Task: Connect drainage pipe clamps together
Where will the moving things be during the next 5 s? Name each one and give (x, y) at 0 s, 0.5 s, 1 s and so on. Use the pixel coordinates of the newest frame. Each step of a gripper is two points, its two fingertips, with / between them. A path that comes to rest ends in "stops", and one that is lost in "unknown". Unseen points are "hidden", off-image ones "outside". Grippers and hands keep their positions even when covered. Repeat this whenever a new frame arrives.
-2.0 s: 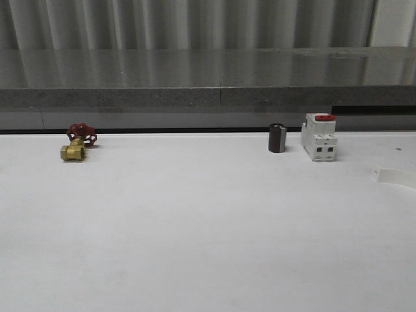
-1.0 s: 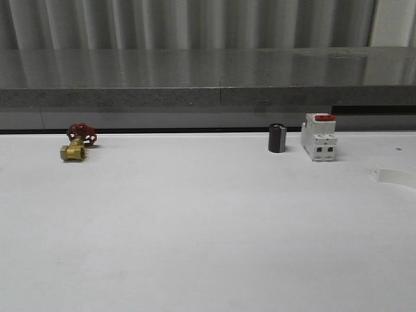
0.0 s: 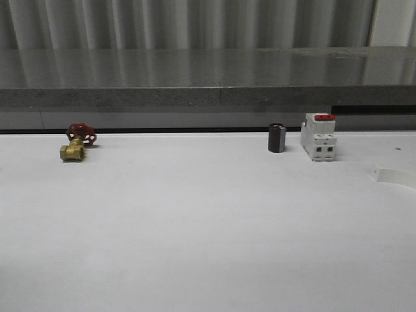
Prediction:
white half-ring pipe clamp: hidden hidden hidden hidden hidden (37, 159) (128, 164) (177, 184) (181, 194) stops
robot's left gripper: outside outside outside outside outside outside (113, 151)/(124, 150) (151, 189)/(162, 187) (143, 197)/(183, 189) (140, 115)/(187, 106) outside/(4, 31)

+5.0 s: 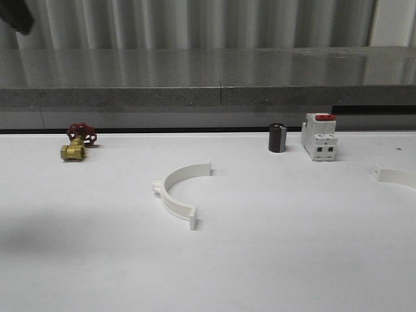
white half-ring pipe clamp: (399, 178) (399, 178) (399, 178) (399, 178) (399, 178) (399, 178) (399, 178) (399, 178) (400, 177) (370, 178) (317, 183)
robot's left gripper: outside/(13, 31) outside outside stops
robot's right gripper: outside outside outside outside outside outside outside outside outside outside (298, 169)/(313, 172)

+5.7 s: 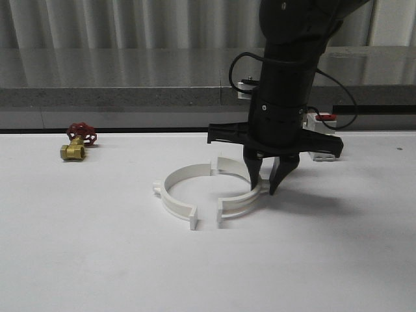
white half-ring pipe clamp: (241, 189) (234, 190) (229, 191) stops
robot's right gripper: (256, 189)/(270, 191) (250, 193)/(265, 196) (242, 195)/(257, 198) (228, 192)/(258, 199) (234, 155)/(266, 157) (330, 67)/(373, 59) outside outside outside outside outside

